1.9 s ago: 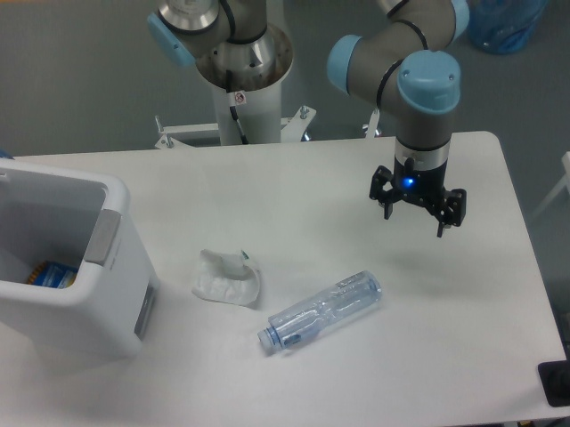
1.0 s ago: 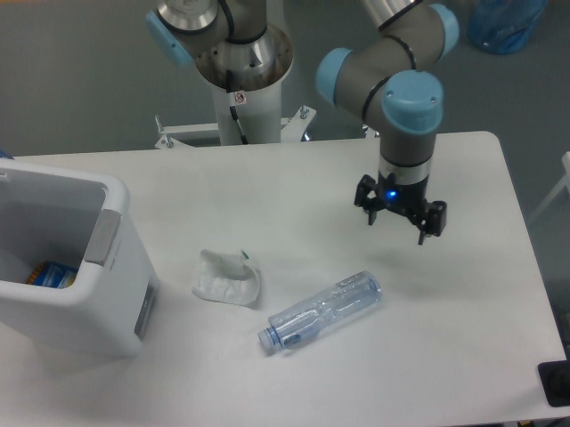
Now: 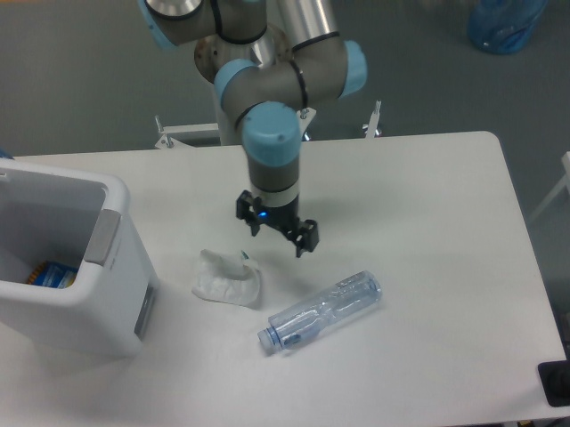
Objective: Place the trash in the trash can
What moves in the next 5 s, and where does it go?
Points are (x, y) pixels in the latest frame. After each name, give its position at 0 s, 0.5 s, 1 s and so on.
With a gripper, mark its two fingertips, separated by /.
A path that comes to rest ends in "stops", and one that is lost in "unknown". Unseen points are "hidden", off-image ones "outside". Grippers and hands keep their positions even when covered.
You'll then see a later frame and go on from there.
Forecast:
crumpled white plastic wrapper: (227, 279) (227, 280) (233, 279) (255, 273) (257, 266) (234, 271) (182, 262) (85, 246) (67, 256) (57, 262) (57, 263)
gripper: (299, 252)/(257, 233) (257, 267)/(222, 242) (232, 271)/(217, 258) (229, 265)/(229, 265) (241, 260)/(241, 260) (220, 272)/(220, 272) (158, 258)/(158, 258) (39, 235)/(39, 235) (25, 232)/outside (181, 286)/(112, 258) (337, 314)/(277, 305)

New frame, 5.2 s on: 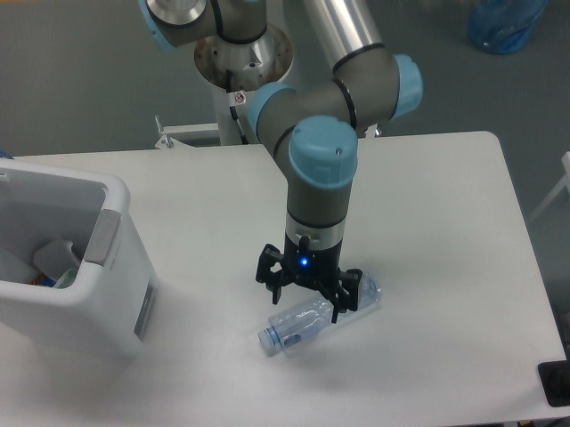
clear plastic bottle: (322, 312) (322, 312) (322, 312) (322, 312) (323, 310) (322, 314) (262, 331) (171, 281) (88, 246) (47, 234) (45, 233)
gripper: (336, 316)/(281, 302) (334, 323)/(291, 296) (315, 339)/(277, 308) (302, 347)/(268, 316) (294, 345)/(280, 333) (302, 355)/(285, 344) (251, 367)/(227, 357) (158, 306)/(131, 283) (45, 263)/(20, 232) outside outside

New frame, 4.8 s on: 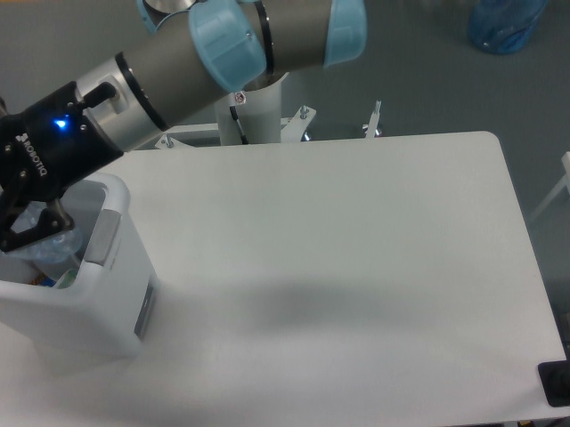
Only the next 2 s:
clear plastic bottle: (32, 230) (61, 236) hidden hidden hidden
gripper: outside outside (58, 262)/(0, 191) (241, 263)/(174, 205) (335, 279)/(266, 250)

